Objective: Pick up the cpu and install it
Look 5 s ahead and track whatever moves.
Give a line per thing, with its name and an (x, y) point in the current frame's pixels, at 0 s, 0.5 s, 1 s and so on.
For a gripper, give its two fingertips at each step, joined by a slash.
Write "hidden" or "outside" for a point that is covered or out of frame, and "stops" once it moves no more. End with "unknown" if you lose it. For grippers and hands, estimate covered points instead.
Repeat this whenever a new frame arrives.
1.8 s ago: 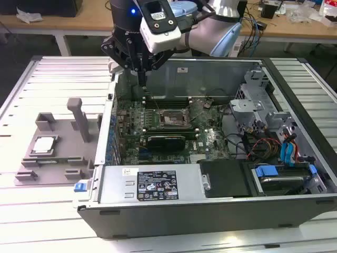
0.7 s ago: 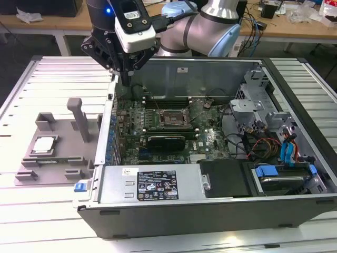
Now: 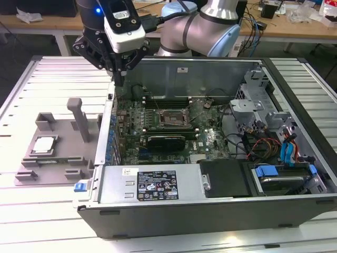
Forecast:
gripper: (122, 89)/(122, 89) (118, 90)/(117, 90) (113, 90)/(113, 90) (109, 90)/(109, 90) (105, 90)/(105, 90) (102, 90)/(101, 90) (95, 90)/(95, 90) (89, 90)/(89, 90) (85, 91)/(84, 91) (80, 91)/(79, 91) (76, 91)/(76, 91)

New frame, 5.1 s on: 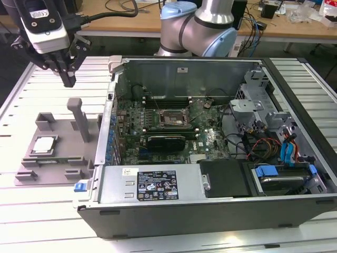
gripper: (75, 91)/(75, 91) (69, 91)/(69, 91) (64, 91)/(63, 91) (53, 91)/(53, 91) (39, 92)/(39, 92) (31, 92)/(30, 92) (26, 92)/(26, 92) (28, 92)/(23, 92) (37, 92)/(13, 91) (39, 91)/(11, 91) (40, 93)/(12, 92)

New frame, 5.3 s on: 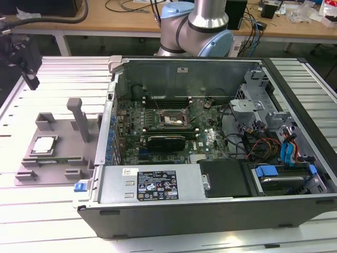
gripper: (40, 94)/(12, 94) (41, 95)/(13, 95) (42, 96)/(14, 96) (42, 97)/(14, 97) (42, 97)/(15, 97) (43, 98)/(15, 98) (43, 99)/(16, 99) (44, 101)/(17, 101) (45, 102)/(18, 102) stops

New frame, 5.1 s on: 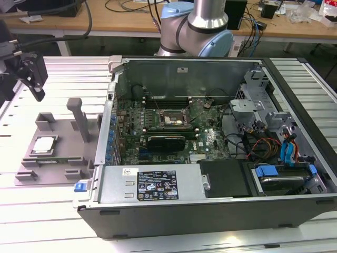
gripper: (46, 104)/(19, 104) (47, 106)/(20, 105) (47, 106)/(20, 106) (47, 107)/(21, 107) (48, 108)/(22, 107) (48, 108)/(22, 108) (48, 109)/(23, 109) (49, 110)/(23, 110) (49, 111)/(24, 110) stops

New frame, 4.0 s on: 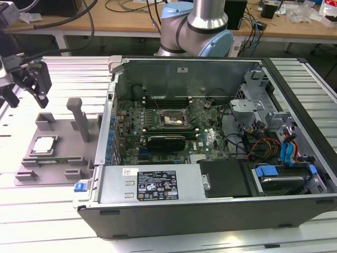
gripper: (49, 111)/(24, 110) (50, 112)/(24, 111) (50, 112)/(25, 112) (51, 113)/(25, 113) (51, 114)/(26, 114) (52, 116)/(27, 115) (50, 120)/(25, 120) stops

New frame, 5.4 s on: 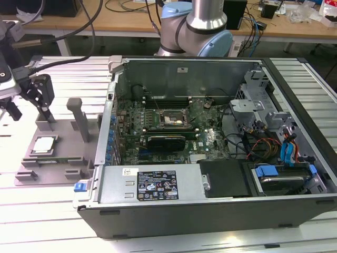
gripper: (52, 122)/(26, 123) (52, 123)/(27, 124) (53, 125)/(28, 126) (54, 126)/(29, 127) (55, 128)/(30, 129) stops

